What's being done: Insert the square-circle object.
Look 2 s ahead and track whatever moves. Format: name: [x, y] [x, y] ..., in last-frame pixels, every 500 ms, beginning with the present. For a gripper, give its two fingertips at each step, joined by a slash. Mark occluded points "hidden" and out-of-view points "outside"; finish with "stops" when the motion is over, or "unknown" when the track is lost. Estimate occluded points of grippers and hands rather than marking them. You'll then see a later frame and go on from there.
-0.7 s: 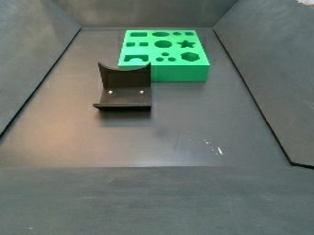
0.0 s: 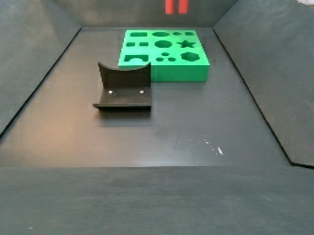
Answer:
red square-circle peg: [177, 1] [183, 10] [185, 15] [186, 21] [188, 29]
robot gripper: outside [174, 11]/[199, 11] [174, 13]/[198, 13] [174, 19]/[199, 19] [177, 26]/[201, 26]

